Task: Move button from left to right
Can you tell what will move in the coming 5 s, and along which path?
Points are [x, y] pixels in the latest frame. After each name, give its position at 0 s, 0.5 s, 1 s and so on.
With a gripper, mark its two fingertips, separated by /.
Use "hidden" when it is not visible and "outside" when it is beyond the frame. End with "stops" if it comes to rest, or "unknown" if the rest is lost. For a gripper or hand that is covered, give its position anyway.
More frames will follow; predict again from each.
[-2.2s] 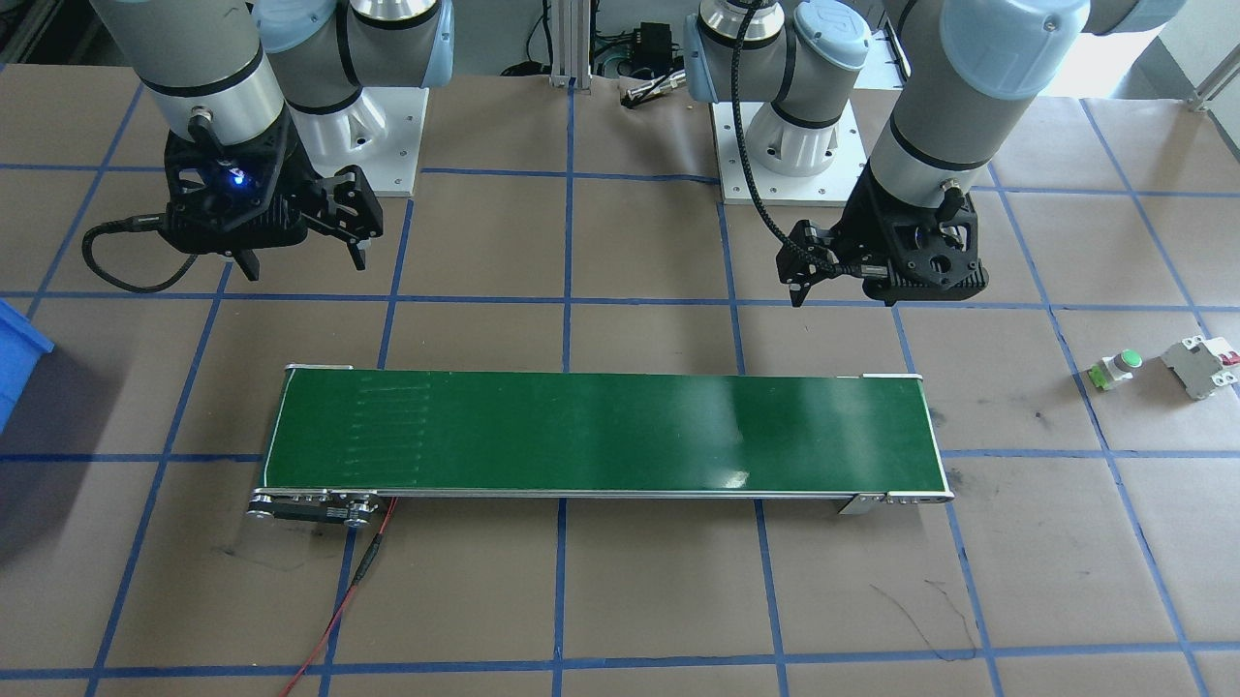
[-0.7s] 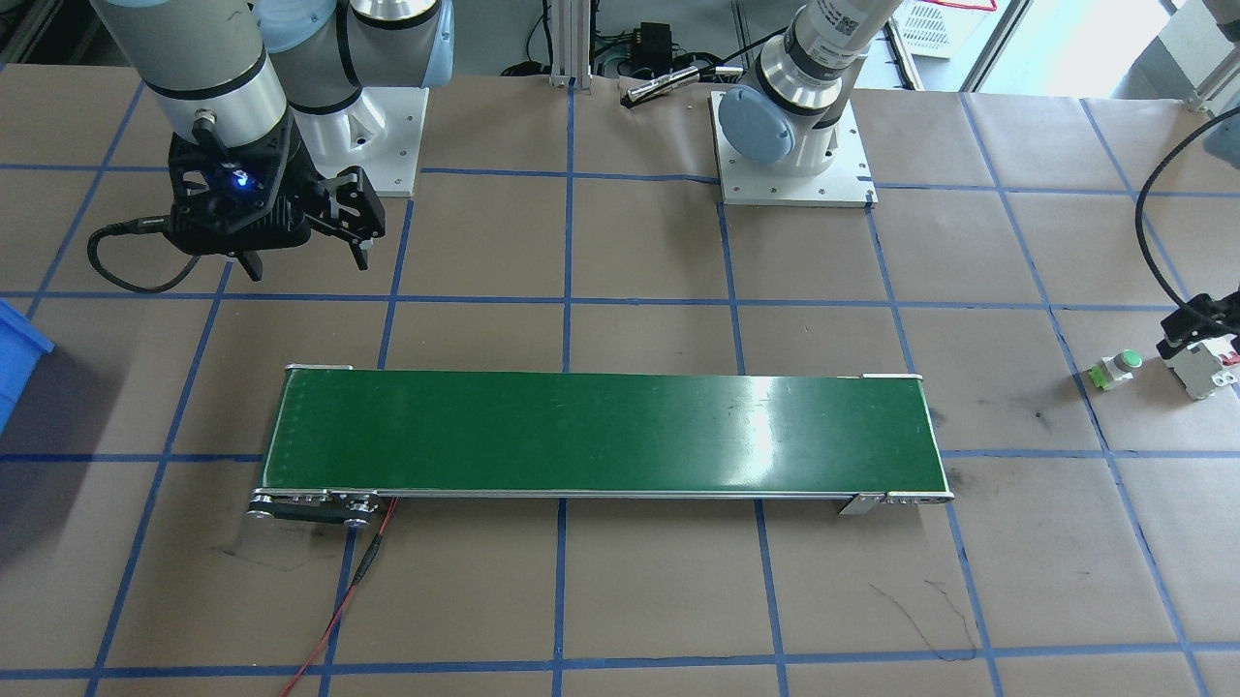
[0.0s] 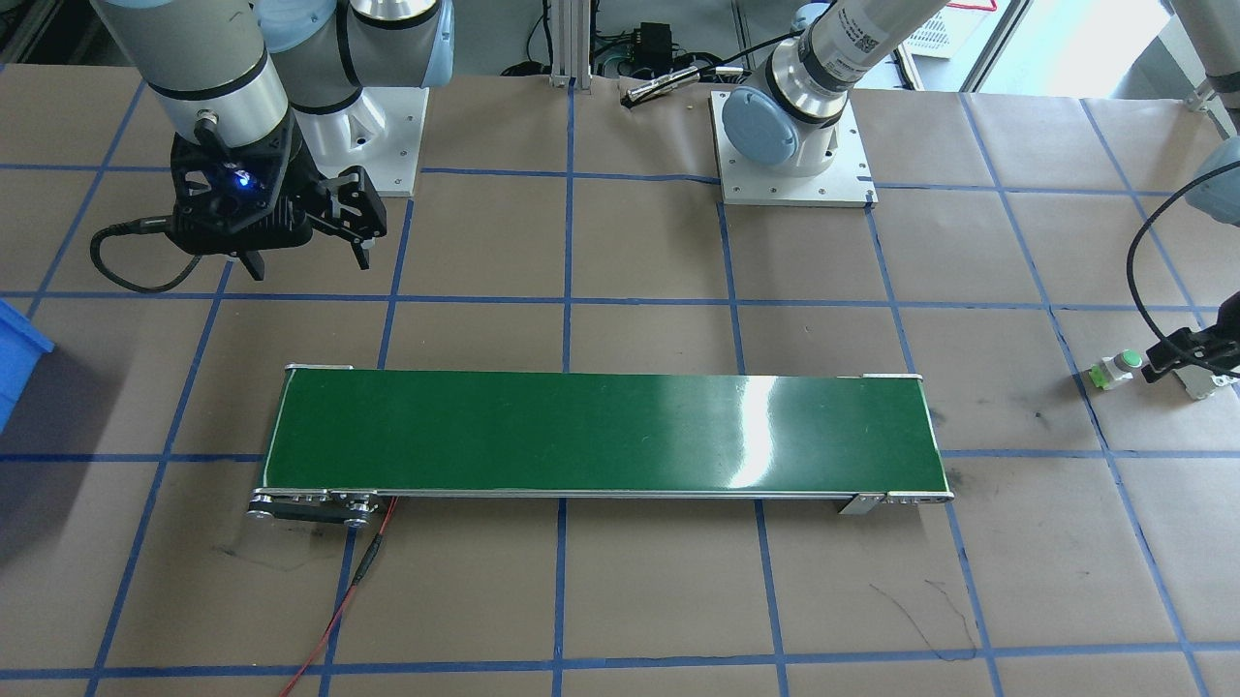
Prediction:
green push button with white body: [1114, 370] [1114, 370] [1114, 370] [1116, 368] [1122, 363] [1081, 372] [976, 399] [934, 414] [912, 418] [886, 420] [847, 417]
left gripper: [260, 279]/[366, 269] [260, 279]/[366, 269] [260, 279]/[366, 269] [260, 278]/[367, 269] [261, 277]/[368, 268] [262, 277]/[369, 267] [264, 277]/[371, 267] [267, 277]/[374, 265] [285, 277]/[389, 263] [298, 277]/[401, 262] [298, 280]/[401, 266]
right gripper: [1147, 378]/[1228, 385] [1114, 380]/[1197, 388] [1089, 382]/[1173, 390] [1087, 381]/[1173, 390] [1094, 374]/[1181, 383] [1055, 381]/[1142, 387] [951, 407]/[1039, 413] [916, 419]/[991, 438] [897, 422]/[967, 447] [875, 412]/[943, 439] [838, 365]/[918, 382]

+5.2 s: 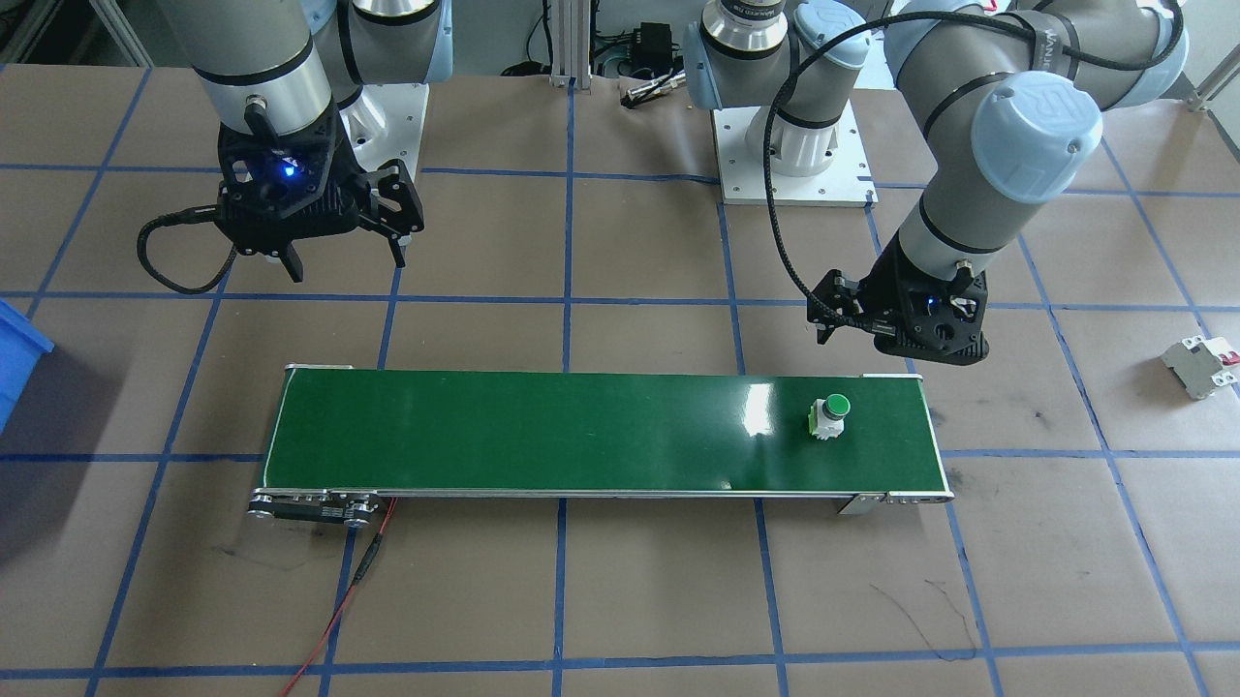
green push button with white body: [829, 416] [788, 416] [749, 416] [711, 415] [669, 414] [626, 413] [582, 413] [539, 412] [497, 412] [456, 412] [420, 412]
left gripper: [298, 281]/[401, 267] [294, 284]/[399, 270] [294, 287]/[401, 273] [296, 289]/[402, 276] [302, 310]/[407, 295] [310, 343]/[415, 327] [319, 377]/[422, 358] [327, 395]/[429, 374] [335, 406]/[436, 383] [342, 419]/[441, 393] [348, 437]/[436, 408]
right gripper: [821, 343]/[907, 356] [826, 330]/[913, 344] [817, 309]/[906, 324] [804, 286]/[896, 303] [796, 270]/[889, 288] [793, 259]/[885, 276] [790, 248]/[881, 265] [791, 242]/[882, 259] [794, 239]/[885, 256] [798, 237]/[889, 254] [803, 240]/[896, 255]

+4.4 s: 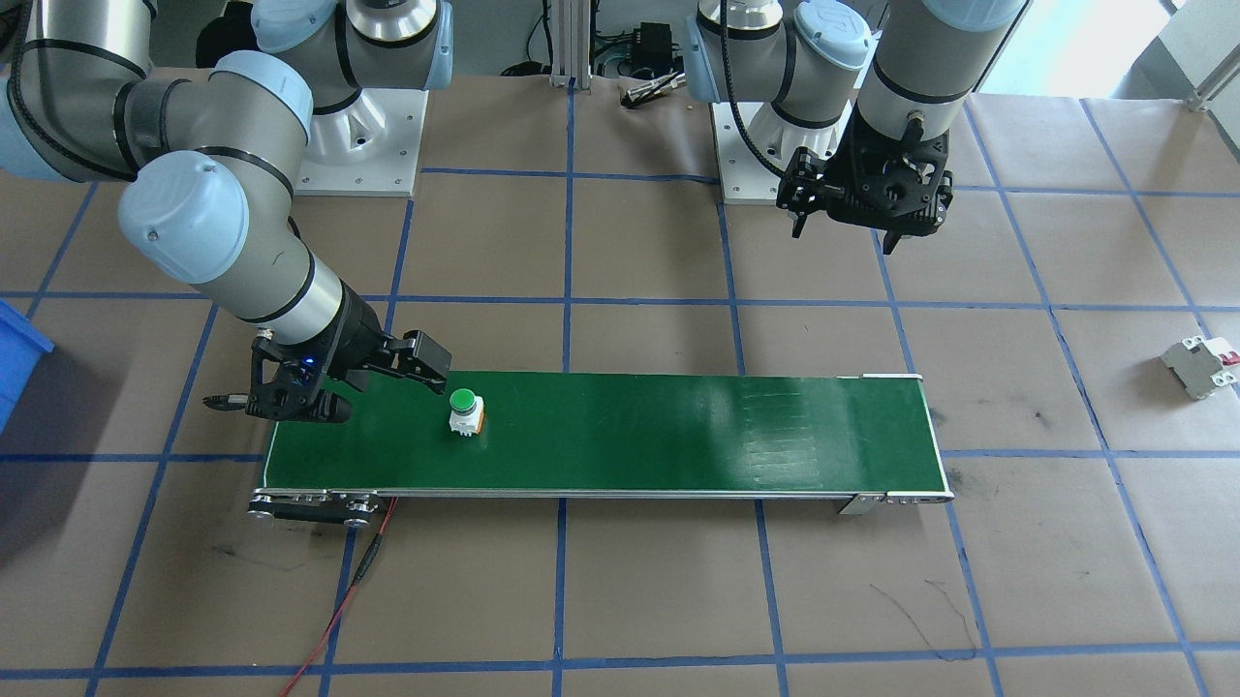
green push button with white body: [465, 412] [429, 412] [385, 416] [324, 427] [285, 434] hidden hidden hidden hidden hidden hidden
left gripper: [341, 414]/[442, 389] [347, 433]/[437, 404] [335, 447]/[415, 418] [282, 454]/[349, 429] [248, 459]/[306, 436] outside outside outside outside outside outside
right gripper: [796, 236]/[887, 254] [802, 240]/[894, 255] [807, 241]/[900, 255] [809, 239]/[902, 253] [811, 238]/[904, 251] [816, 237]/[909, 250] [818, 238]/[912, 250] [819, 240]/[914, 250] stops

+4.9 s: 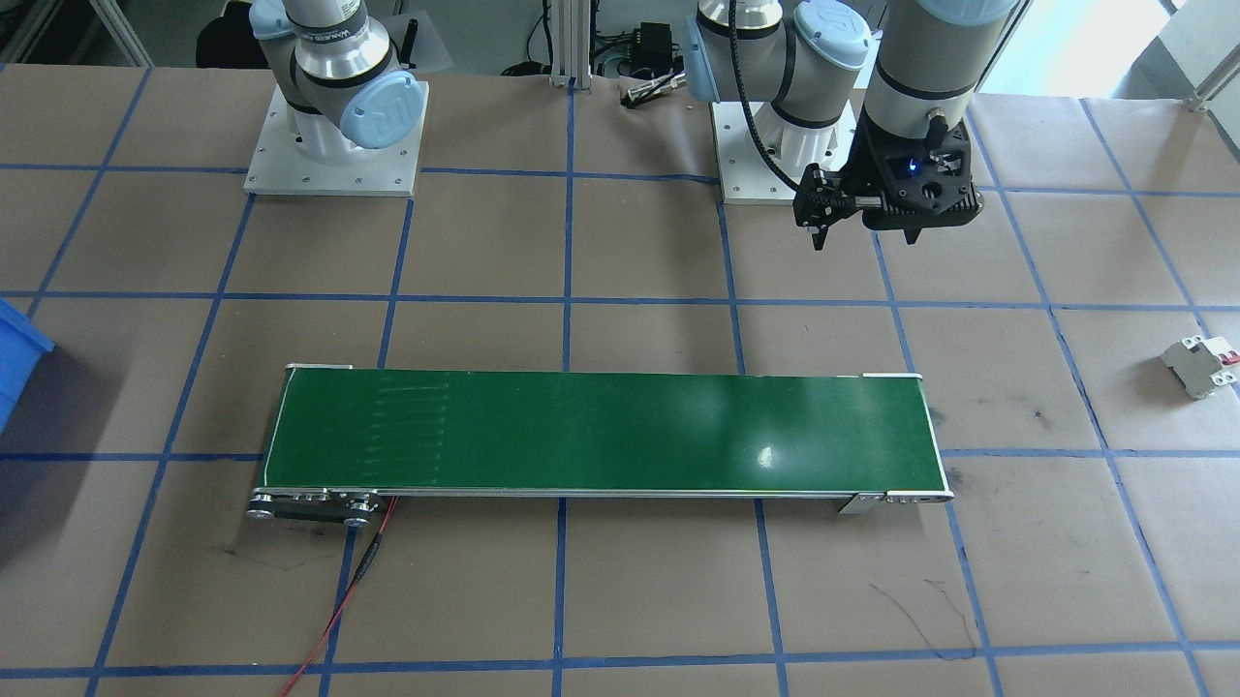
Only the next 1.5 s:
left gripper: outside outside [179, 260]/[293, 233] [280, 273]/[388, 254]

